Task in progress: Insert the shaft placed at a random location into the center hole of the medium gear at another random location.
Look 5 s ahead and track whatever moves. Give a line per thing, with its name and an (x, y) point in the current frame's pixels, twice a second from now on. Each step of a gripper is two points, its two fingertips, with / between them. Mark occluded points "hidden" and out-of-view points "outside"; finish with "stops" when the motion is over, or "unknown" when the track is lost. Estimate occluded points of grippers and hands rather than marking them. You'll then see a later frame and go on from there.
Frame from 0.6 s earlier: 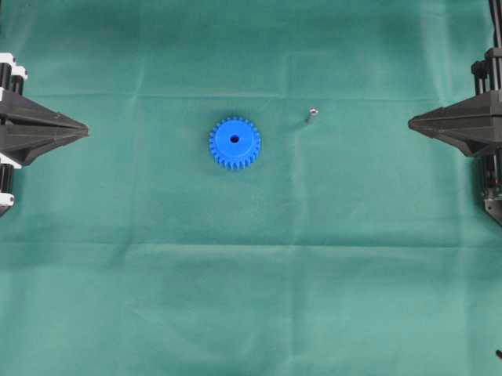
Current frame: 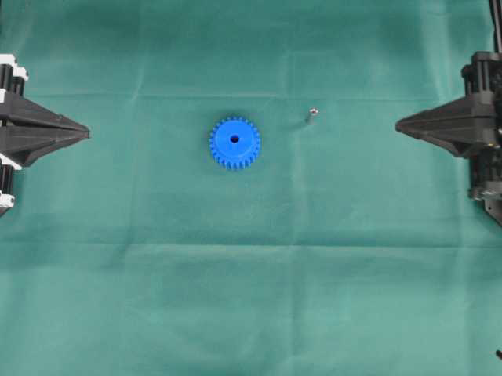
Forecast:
small metal shaft: (311, 117) (311, 117) (311, 117) (311, 117) (311, 117) (308, 114) (309, 106) (305, 103) (278, 108) (247, 115) (233, 121)
robot's right gripper: (392, 127)/(392, 123) (338, 139)/(345, 87) (309, 133)/(320, 90) (303, 132)/(316, 92) (307, 114)/(309, 107) (306, 113)/(308, 106) (306, 98)/(309, 90) (304, 97)/(306, 89) (246, 108)/(248, 100) (227, 109)/(229, 102) (225, 116)/(227, 109)

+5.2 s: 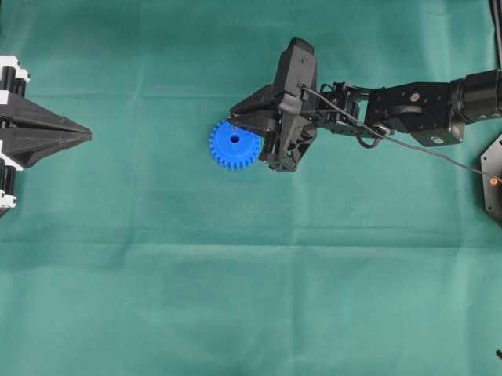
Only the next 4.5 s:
small metal shaft: (232, 124) (230, 126) (229, 130) (232, 131) (233, 132) (233, 135) (234, 136) stops
robot's right gripper: (224, 117)/(226, 110) (221, 118)/(222, 110) (221, 127)/(223, 119) (222, 124)/(224, 117) (223, 122)/(224, 115) (224, 127)/(226, 120) (225, 136)/(227, 129) (225, 137)/(227, 130) (223, 145)/(228, 124) (219, 149)/(229, 103)

